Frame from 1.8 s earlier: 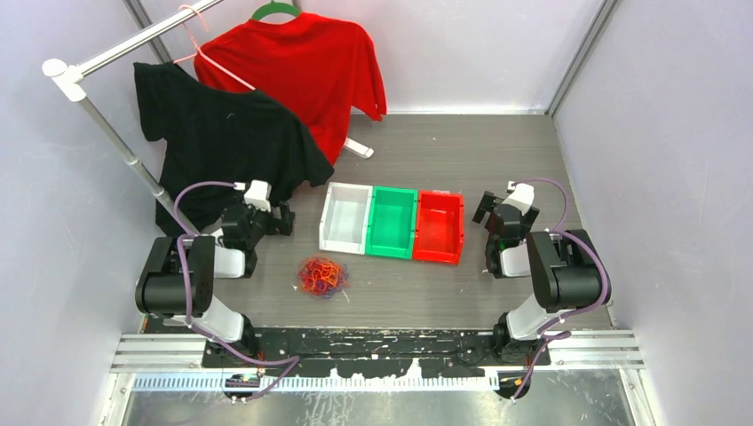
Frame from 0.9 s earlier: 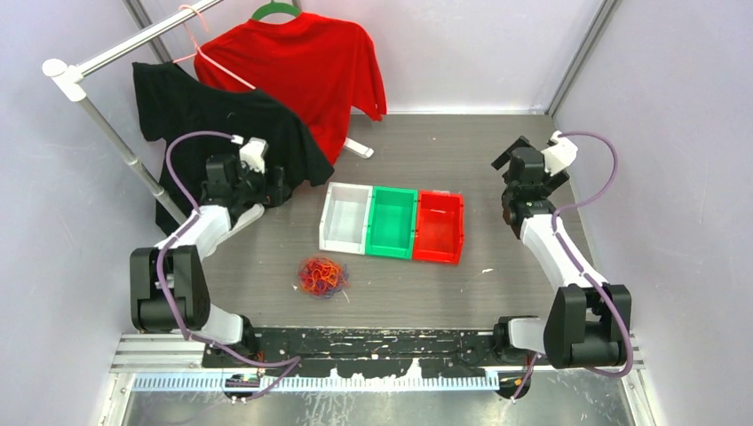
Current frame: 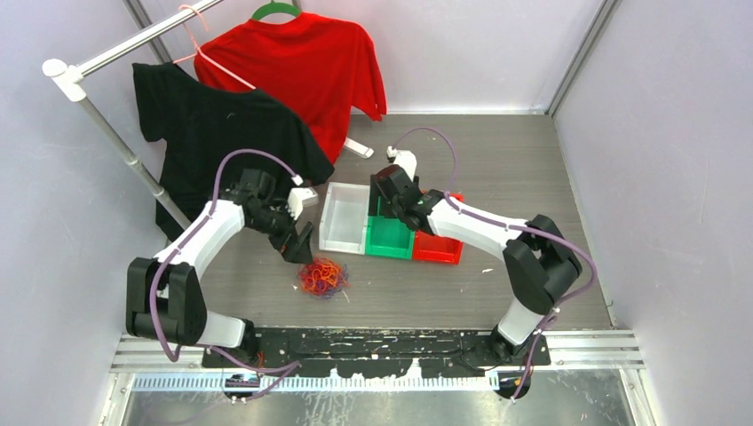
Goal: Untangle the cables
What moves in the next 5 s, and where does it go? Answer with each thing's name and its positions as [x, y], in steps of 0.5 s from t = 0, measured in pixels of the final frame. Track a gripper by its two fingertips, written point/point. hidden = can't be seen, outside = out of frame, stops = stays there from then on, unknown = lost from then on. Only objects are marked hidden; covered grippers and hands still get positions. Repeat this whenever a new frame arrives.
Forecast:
robot's left gripper: [299, 242]/[312, 261] [309, 258]/[317, 272] [317, 260]/[317, 262] [315, 261]/[315, 262] [315, 258]/[315, 259] [312, 263]/[312, 264] [313, 258]/[313, 259] [313, 259]/[313, 260] [314, 258]/[314, 259] [305, 255]/[305, 256] [307, 255]/[307, 255]
robot's right gripper: [374, 205]/[398, 205] [369, 200]/[381, 201] [385, 184]/[394, 184] [386, 179]/[399, 178] [339, 209]/[367, 197] [322, 254]/[334, 238] [319, 260]/[328, 245] [325, 259]/[333, 245] [318, 254]/[319, 251] [334, 258]/[334, 258] [323, 260]/[331, 247]

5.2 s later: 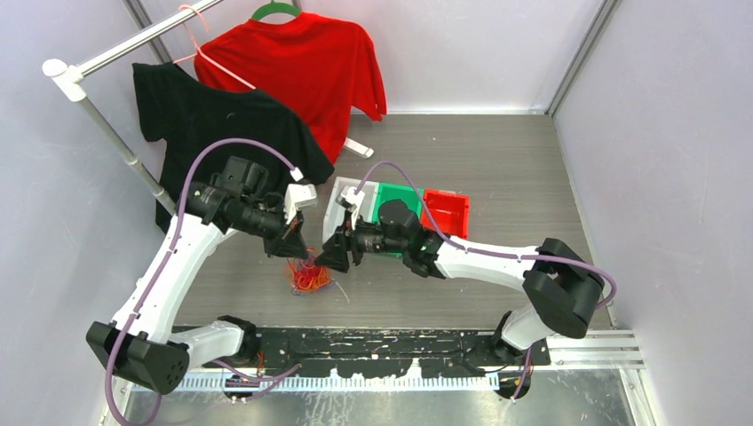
tangled cable bundle: [309, 273] [314, 275] [314, 271] [318, 266] [332, 255] [360, 265] [351, 269] [350, 267] stops
orange cable: [308, 271] [314, 270] [314, 261] [317, 258] [329, 246] [353, 249] [331, 222] [310, 202] [302, 192] [292, 190] [281, 182]
orange cable: [309, 274] [315, 274] [314, 268] [319, 264] [331, 253] [360, 264] [352, 268] [348, 265] [345, 258] stops
robot's left gripper: [308, 254]/[308, 255] [312, 250]/[312, 251] [314, 256]/[314, 257] [308, 253]/[308, 254] [297, 257]/[298, 260] [290, 244]/[302, 266] [300, 227]/[314, 246] [311, 213]/[321, 227] [315, 201]/[315, 202] [298, 181]/[299, 182] [281, 152]/[281, 153]
robot's right gripper: [315, 261]/[322, 248] [313, 246]/[322, 233] [306, 234]/[318, 221] [321, 232]/[331, 225] [345, 215]/[345, 215] [329, 214]/[329, 214] [308, 189]/[308, 189] [285, 164]/[285, 164] [277, 158]/[280, 157] [313, 195]/[331, 176] [312, 227]/[326, 201]

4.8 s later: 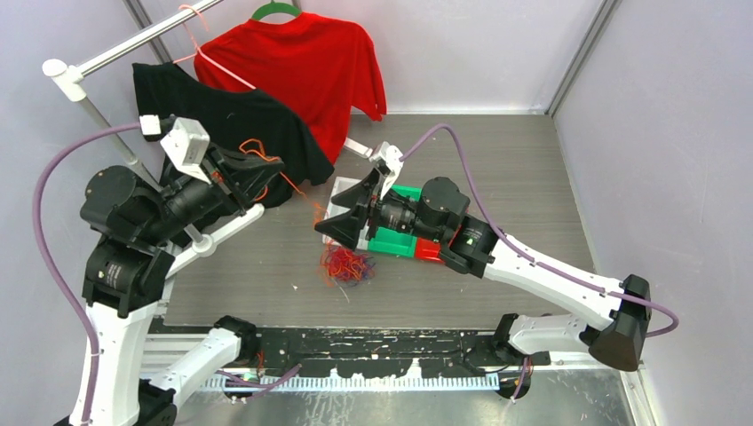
tangled cable bundle: [347, 264] [347, 265] [346, 265] [315, 270] [295, 273] stops
orange cable: [282, 184] [277, 179] [251, 156] [244, 150] [238, 145] [230, 139] [223, 134] [188, 71] [210, 89] [253, 134] [282, 166]
orange cable: [340, 259] [339, 260] [338, 259] [308, 257] [289, 256] [288, 257] [289, 258] [277, 264] [261, 273] [251, 280] [249, 283]
robot's left gripper: [284, 157]/[285, 158] [280, 145]/[281, 146] [244, 106]/[244, 107] [209, 68]/[210, 69] [211, 68]/[212, 69] [213, 56]/[215, 56] [200, 45]/[201, 46] outside [201, 23]/[203, 24] [292, 142]/[293, 142] [321, 198]/[321, 198]
robot's right gripper: [316, 224]/[331, 199] [293, 225]/[305, 203] [304, 236]/[313, 224] [309, 246]/[319, 236] [297, 247]/[310, 231] [262, 233]/[273, 215] [257, 238]/[260, 234] [289, 250]/[289, 250] [296, 252]/[310, 242] [331, 236]/[349, 218] [330, 231]/[345, 203]

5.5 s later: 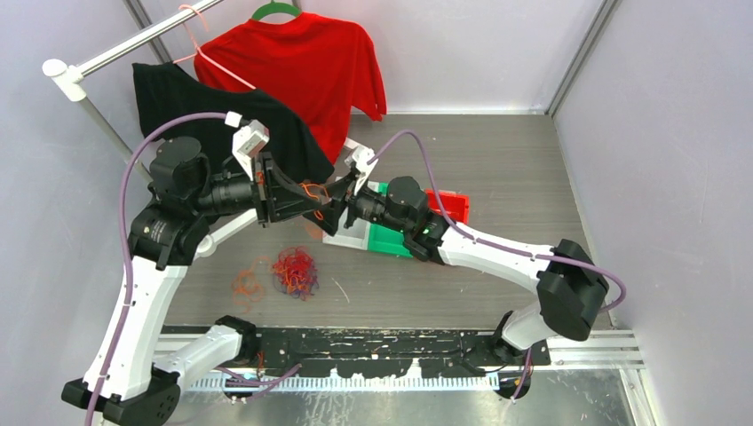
orange cable: [314, 202] [330, 194] [371, 187] [390, 195] [367, 199] [345, 202] [358, 210] [362, 214] [362, 214] [363, 210] [359, 204]
robot's left gripper: [322, 201]/[322, 202] [310, 186]/[317, 198] [285, 200]/[311, 222] [279, 207]/[305, 231] [274, 206]/[300, 231] [272, 205]/[298, 232] [270, 207]/[293, 230] [270, 222]/[288, 241] [271, 236]/[288, 257] [263, 248]/[276, 274] [249, 250]/[258, 272]
robot's right gripper: [304, 211]/[320, 190] [314, 189]/[314, 189] [399, 194]/[399, 194] [414, 198]/[414, 198] [370, 199]/[370, 199] [358, 206]/[367, 202] [353, 200]/[372, 193] [343, 201]/[357, 197] [350, 214]/[356, 213] [351, 206]/[372, 198] [357, 205]/[377, 200]

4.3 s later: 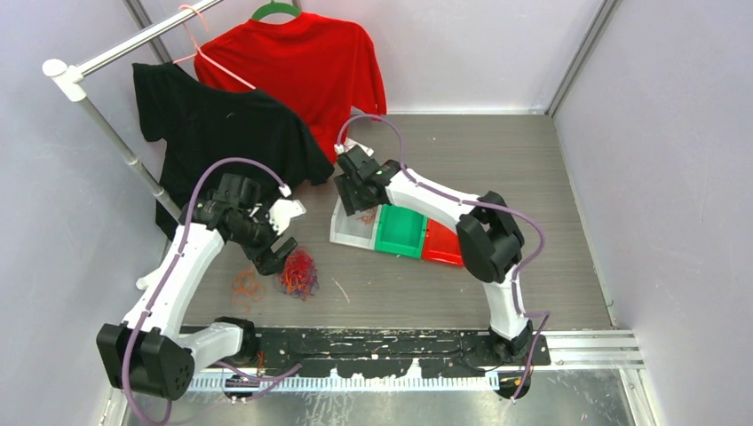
orange cable: [365, 213] [360, 205] [358, 202] hidden hidden [356, 198] hidden [361, 209] stops
orange cable: [247, 286] [247, 288] [247, 288] [262, 253] [274, 226] [285, 210] [299, 200] [338, 179] [345, 174] [353, 170] [359, 180]
robot's left gripper: [268, 246]/[283, 270] [250, 251]/[259, 274] [256, 261]/[261, 273] [256, 226]/[257, 227] [268, 208]/[269, 209] [265, 171]/[266, 172] [270, 165]/[271, 166] [309, 154]/[309, 155] [321, 142]/[321, 143] [349, 126]/[350, 127] [354, 140]/[354, 140]
robot's right gripper: [351, 210]/[370, 203] [356, 212]/[376, 206] [358, 214]/[376, 209] [322, 224]/[340, 212] [292, 235]/[307, 212] [274, 237]/[289, 215] [287, 205]/[287, 205] [327, 171]/[329, 170] [337, 189]/[357, 181] [366, 194]/[388, 189] [391, 186]/[412, 186]

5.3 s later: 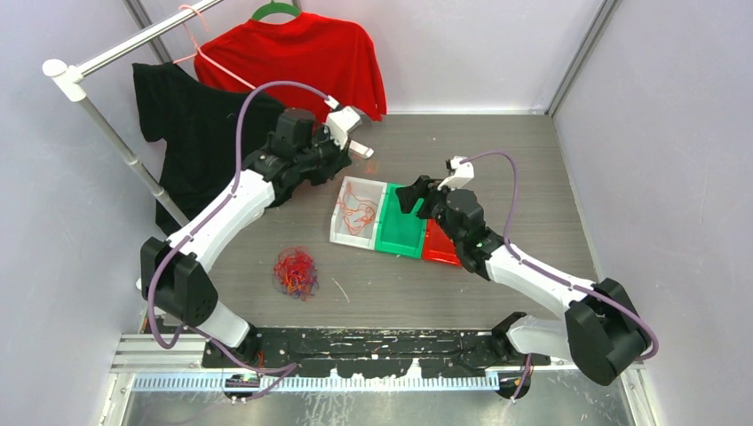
orange cable: [358, 197] [358, 211] [358, 216] stops
black t-shirt: [226, 147] [226, 147] [226, 147] [218, 147] [207, 145] [212, 144] [218, 144] [223, 141] stops
robot's left gripper: [351, 160]/[352, 161] [353, 195]/[353, 195] [358, 183]/[368, 201] [321, 165]/[340, 188] [274, 212]/[291, 229] [277, 218]/[289, 232] [288, 209]/[298, 228] [296, 197]/[303, 219] [281, 234]/[288, 256] [278, 241]/[285, 260] [283, 251]/[287, 260]
robot's right gripper: [398, 189]/[420, 190] [404, 187]/[426, 189] [406, 187]/[431, 189] [403, 190]/[429, 190] [331, 211]/[350, 203] [340, 215]/[343, 213] [344, 218]/[347, 217] [355, 203]/[359, 201] [349, 199]/[357, 196] [351, 209]/[355, 207] [349, 205]/[368, 199]

